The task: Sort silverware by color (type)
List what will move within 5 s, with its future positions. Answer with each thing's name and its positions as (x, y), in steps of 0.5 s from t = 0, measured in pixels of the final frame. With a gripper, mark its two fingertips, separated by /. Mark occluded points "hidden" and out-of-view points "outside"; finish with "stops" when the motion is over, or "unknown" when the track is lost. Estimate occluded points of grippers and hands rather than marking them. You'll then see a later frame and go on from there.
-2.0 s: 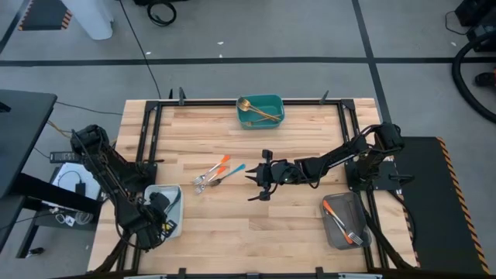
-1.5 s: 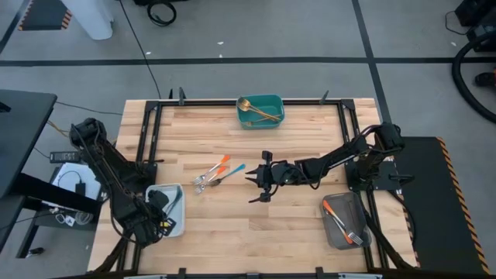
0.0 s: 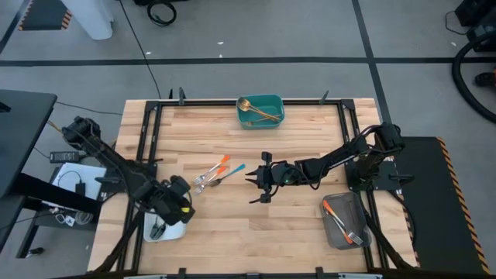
orange-handled utensil: (212, 169) (212, 169) (212, 169) (212, 169) (212, 169) (212, 169) (212, 170) (215, 168) (237, 156) (241, 157) (244, 157)
robot's left gripper: (188, 202)/(191, 205) (196, 194)/(199, 197) (202, 182)/(205, 185) (212, 171)/(215, 175) (208, 167)/(210, 171) (208, 170)/(210, 174) (207, 172)/(208, 174) (211, 166)/(211, 167) (233, 156)/(233, 157) (238, 160)/(238, 161) (242, 163)/(242, 163)
robot's right gripper: (246, 179)/(246, 175) (246, 181)/(246, 177) (247, 189)/(247, 185) (253, 196)/(254, 192) (255, 201)/(255, 197) (255, 201)/(255, 197) (255, 201)/(255, 197) (253, 194)/(253, 190) (249, 173)/(251, 167) (250, 167)/(250, 160) (251, 162)/(248, 158)

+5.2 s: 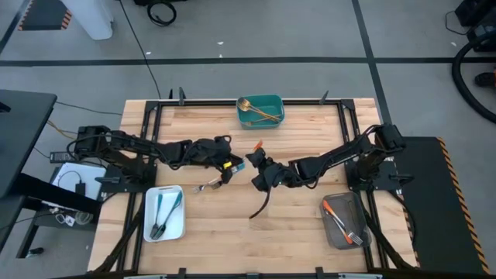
orange-handled utensil: (246, 157) (248, 154) (250, 153) (252, 154) (258, 158) (263, 169) hidden (289, 211) (303, 216) hidden hidden
robot's left gripper: (243, 161)/(243, 162) (245, 159)/(245, 160) (246, 159)/(246, 160) (245, 158)/(247, 165) (241, 155)/(242, 164) (244, 137)/(246, 147) (246, 150)/(245, 160) (246, 143)/(246, 153) stops
robot's right gripper: (249, 159)/(247, 155) (245, 154)/(245, 153) (246, 154)/(246, 154) (246, 154)/(246, 154) (252, 159)/(252, 159) (259, 177)/(259, 177) (268, 197)/(268, 197) (289, 213)/(289, 213) (304, 220)/(304, 220) (340, 224)/(340, 223) (348, 216)/(348, 216)

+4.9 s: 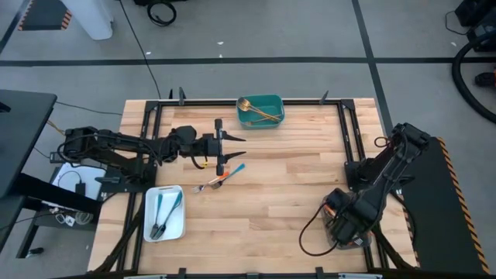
robot's left gripper: (246, 141)/(246, 151) (246, 141)/(246, 151) (246, 141)/(246, 151) (246, 141)/(246, 152) (246, 143)/(246, 154) (246, 148)/(245, 158) (241, 157)/(240, 167) (230, 172)/(230, 180) (220, 186)/(219, 194) (222, 180)/(221, 188) (224, 173)/(224, 179)
robot's right gripper: (349, 216)/(349, 216) (345, 217)/(345, 217) (341, 220)/(341, 220) (341, 223)/(342, 222) (341, 227)/(345, 223) (341, 226)/(345, 222) (321, 214)/(324, 209) (303, 201)/(304, 196) (268, 183)/(268, 177) (255, 174)/(256, 168) (248, 177)/(249, 171)

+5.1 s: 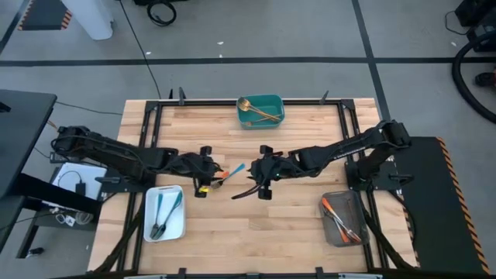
robot's left gripper: (223, 172)/(223, 178) (216, 165)/(216, 171) (210, 164)/(210, 170) (206, 165)/(206, 170) (206, 165)/(207, 170) (206, 165)/(207, 170) (206, 165)/(207, 170) (206, 167)/(208, 174) (218, 175)/(219, 183) (225, 175)/(226, 183) (230, 178)/(231, 184)
robot's right gripper: (248, 177)/(248, 171) (242, 180)/(242, 174) (229, 182)/(229, 177) (226, 182)/(225, 177) (227, 181)/(226, 175) (233, 179)/(232, 174) (237, 181)/(237, 181) (235, 180)/(235, 180) (235, 178)/(235, 178) (233, 179)/(233, 179) (237, 181)/(237, 180)

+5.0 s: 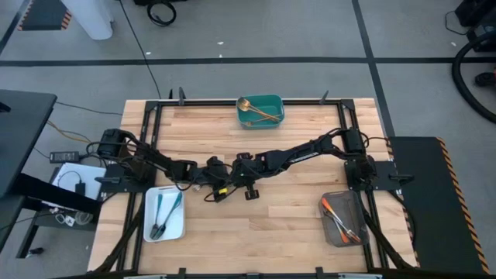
blue-handled fork: hidden (231, 181) (224, 180) (221, 181) (210, 186) (197, 195) (184, 201) (175, 207) (171, 210) stops
robot's left gripper: (230, 178)/(232, 184) (229, 182)/(229, 183) (222, 182)/(222, 182) (221, 182)/(221, 182) (210, 189)/(210, 189) (195, 197)/(195, 197) (184, 204)/(184, 204) (170, 209)/(170, 209) (167, 213)/(167, 214) (162, 210)/(163, 210) (165, 209)/(165, 209)
robot's right gripper: (238, 181)/(238, 181) (243, 191)/(243, 191) (246, 198)/(246, 198) (248, 197)/(248, 197) (246, 192)/(246, 192) (247, 178)/(247, 177) (241, 176)/(241, 176) (238, 175)/(238, 174) (235, 174)/(235, 174) stops

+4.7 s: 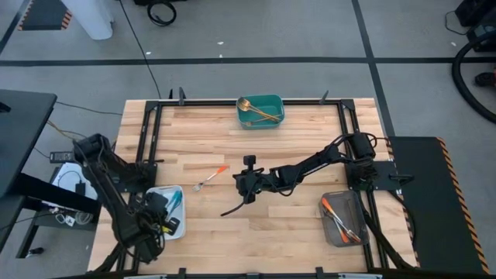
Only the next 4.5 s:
robot's left gripper: (165, 209)/(165, 209) (165, 210)/(165, 210) (167, 212)/(167, 213) (162, 209)/(168, 212) (170, 205)/(175, 210) (182, 199)/(187, 205) (191, 194)/(195, 200) (201, 187)/(204, 194) (209, 180)/(210, 187) (206, 178)/(207, 185)
robot's right gripper: (233, 176)/(233, 175) (233, 177)/(233, 176) (233, 177)/(233, 176) (233, 177)/(233, 177) (233, 177)/(233, 177) (236, 184)/(236, 183) (241, 192)/(241, 192) (247, 199)/(247, 198) (254, 201)/(254, 201) (255, 202)/(256, 202)

